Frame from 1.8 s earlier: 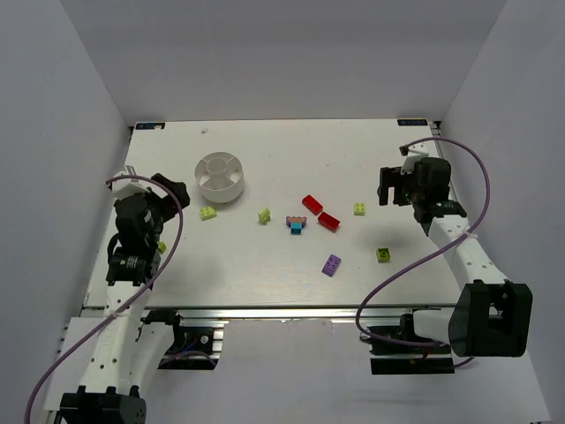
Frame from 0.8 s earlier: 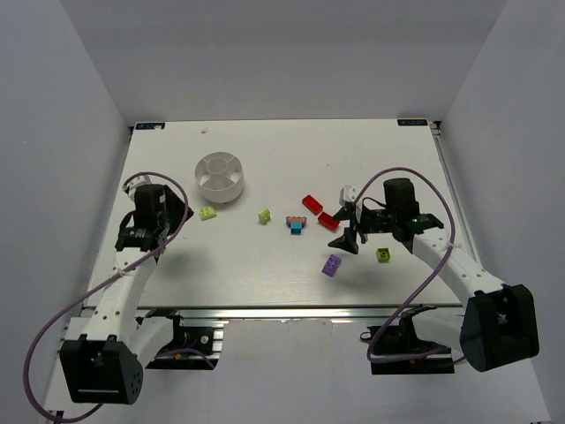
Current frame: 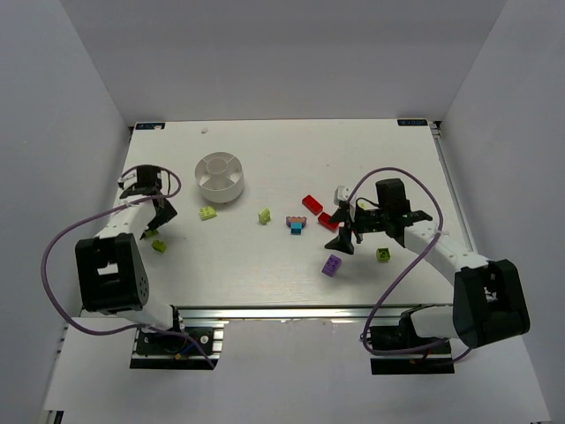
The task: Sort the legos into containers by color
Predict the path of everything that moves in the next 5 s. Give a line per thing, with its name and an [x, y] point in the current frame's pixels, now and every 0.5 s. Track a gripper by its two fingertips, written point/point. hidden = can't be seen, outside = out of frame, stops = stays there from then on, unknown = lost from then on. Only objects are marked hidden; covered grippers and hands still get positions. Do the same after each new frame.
teal lego brick: hidden hidden hidden hidden [255, 222] [260, 218] [263, 215] [264, 216] [260, 207] [258, 177] [242, 163]
lime green lego brick: [151, 232] [151, 232] [151, 232] hidden hidden hidden hidden hidden [258, 227] hidden hidden
robot's left gripper: [142, 236]/[163, 222] [135, 239]/[156, 226] [140, 236]/[154, 228] [149, 231]/[162, 223] [195, 211]/[206, 205] [252, 229]/[263, 233] [263, 223]/[274, 229] [259, 223]/[272, 229] [259, 224]/[271, 230] [255, 220]/[267, 227] [247, 233]/[260, 238]
robot's right gripper: [324, 245]/[328, 222] [322, 239]/[326, 216] [322, 236]/[325, 212] [322, 237]/[326, 213] [306, 227]/[312, 212] [264, 200]/[278, 202] [255, 215]/[270, 219] [258, 216]/[270, 218] [259, 217]/[266, 218] [256, 211]/[262, 212] [262, 179]/[268, 177]

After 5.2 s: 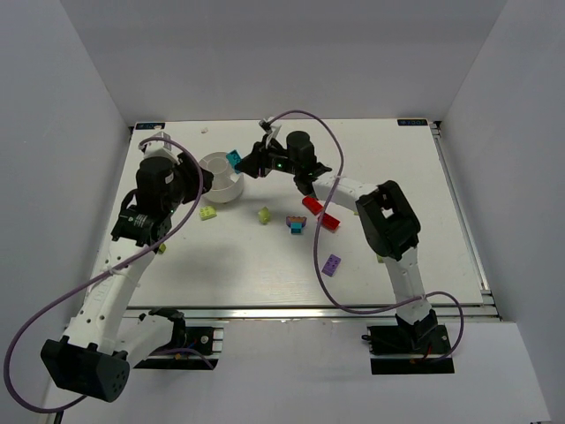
teal lego brick: [235, 161] [228, 159] [227, 157] [227, 159] [232, 163] [234, 174] stops
robot's left gripper: [197, 180]/[212, 174] [194, 181]/[207, 173] [192, 182]/[205, 174] [193, 183]/[206, 176] [193, 184]/[206, 176] [193, 184]/[207, 176] [205, 189]/[217, 181] [210, 180]/[222, 172] [207, 181]/[219, 173] stops
robot's right gripper: [236, 165]/[241, 161] [229, 164]/[233, 157] [228, 164]/[232, 157] [229, 164]/[233, 157] [231, 168]/[238, 157] [235, 175]/[244, 161] [271, 161]/[275, 141] [291, 178]/[292, 174] [297, 180]/[298, 173] [297, 187]/[300, 173] [298, 187]/[301, 171]

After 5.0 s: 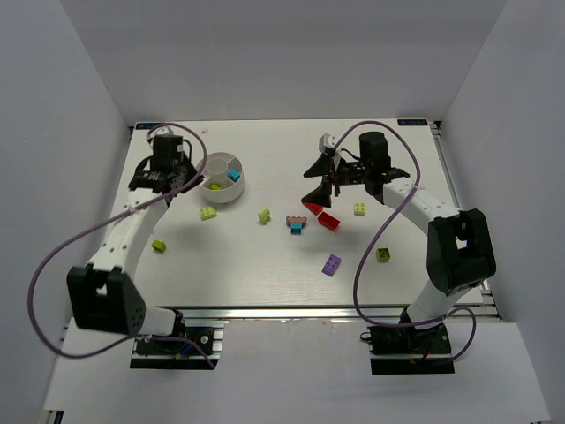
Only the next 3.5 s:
lime green lego brick: [159, 246] [159, 246] [161, 247] [160, 246] [171, 229] [201, 197] [213, 185] [215, 184]
robot's left gripper: [194, 181]/[198, 178] [155, 246]/[169, 227] [158, 256]/[169, 239] [155, 250]/[161, 240] [171, 223]/[175, 217] [202, 195]/[206, 188] [212, 186]/[215, 179] [213, 182]/[216, 176]
robot's right gripper: [301, 198]/[304, 176] [304, 210]/[306, 195] stops

